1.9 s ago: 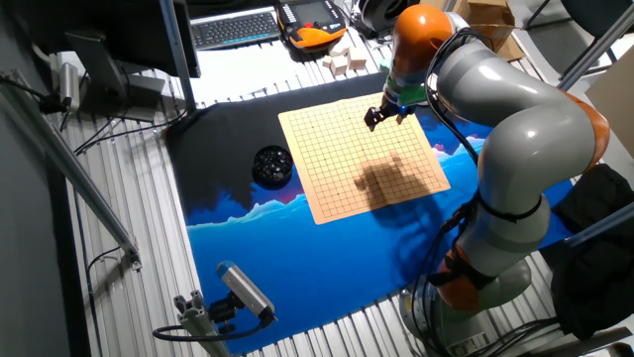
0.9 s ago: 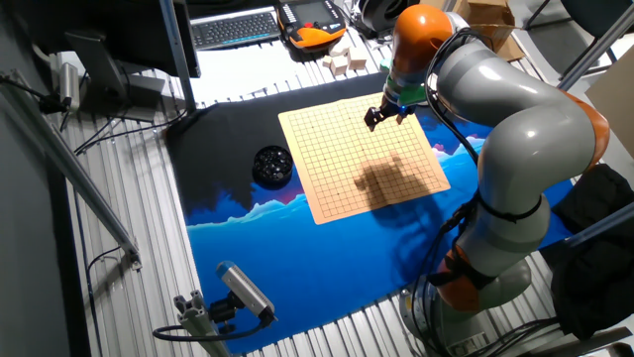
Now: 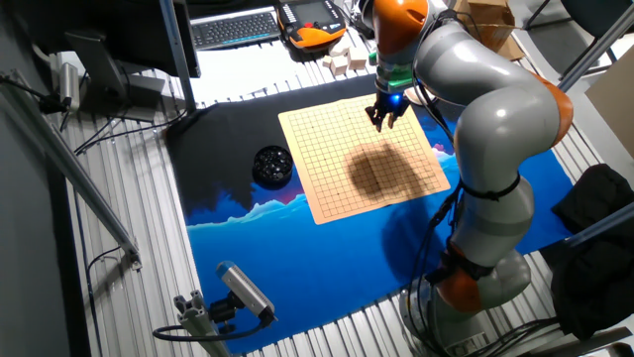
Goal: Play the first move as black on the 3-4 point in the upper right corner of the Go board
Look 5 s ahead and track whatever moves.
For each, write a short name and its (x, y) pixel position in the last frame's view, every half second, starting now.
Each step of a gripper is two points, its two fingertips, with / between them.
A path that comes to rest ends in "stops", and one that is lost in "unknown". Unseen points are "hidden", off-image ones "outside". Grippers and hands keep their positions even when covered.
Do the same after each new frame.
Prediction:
gripper: (377, 129)/(388, 126) (382, 128)/(383, 128) (383, 128)/(383, 128) (383, 128)/(383, 128) (383, 128)/(383, 128) (382, 128)/(382, 128) (382, 128)/(382, 128) (367, 128)/(367, 128) (352, 141)/(352, 141) (337, 147)/(337, 147) (328, 149)/(328, 149)

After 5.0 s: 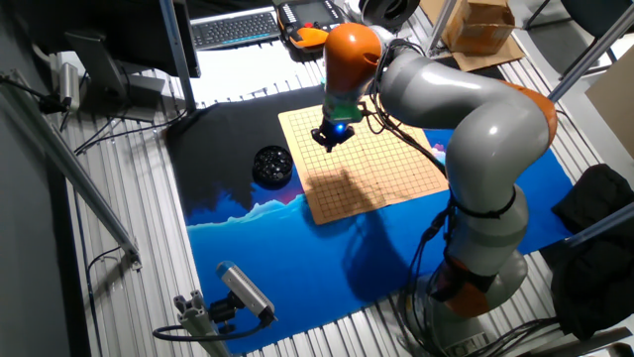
gripper: (328, 149)/(328, 149) (324, 148)/(324, 148) (306, 154)/(306, 154) (296, 155)/(296, 155) (291, 156)/(291, 156) (292, 157)/(292, 157) (292, 157)/(292, 157) (292, 157)/(292, 157) (288, 155)/(288, 155) (282, 156)/(282, 156) (275, 160)/(277, 160)

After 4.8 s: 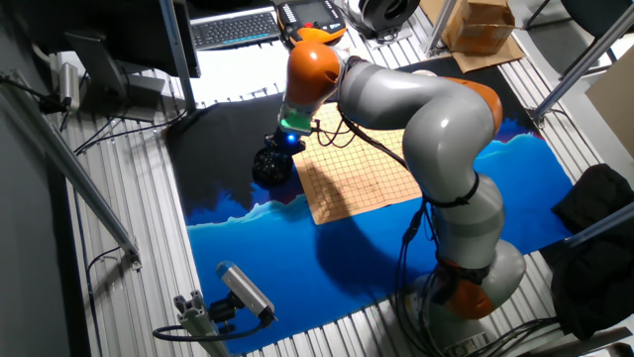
gripper: (279, 158)/(279, 158) (273, 160)/(276, 160) (270, 163)/(272, 164) (266, 166)/(272, 167) (264, 166)/(273, 168) (263, 169)/(272, 171) (263, 170)/(271, 171) (263, 170)/(271, 171) (264, 170)/(270, 171) (266, 169)/(270, 170) (270, 160)/(275, 161)

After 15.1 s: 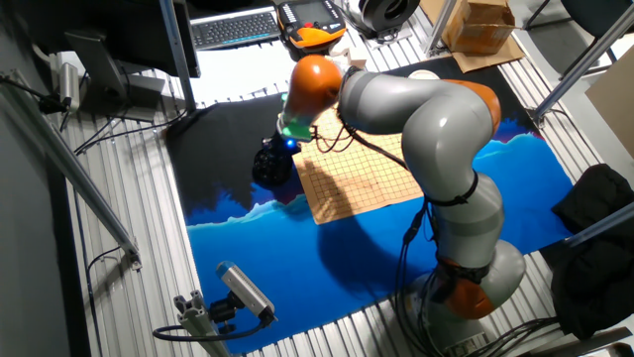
black Go stone: (275, 165) (279, 162) (284, 160) (289, 161) (290, 163) (289, 164) (289, 164) (293, 163) (306, 162) stops
gripper: (273, 158)/(275, 158) (279, 155)/(280, 155) (283, 156)/(284, 156) (287, 158)/(288, 158) (288, 160)/(289, 159) (288, 159)/(289, 159) (288, 159)/(289, 159) (289, 159)/(290, 159) (304, 159)/(306, 159) (312, 160)/(313, 160) (310, 159)/(311, 159)

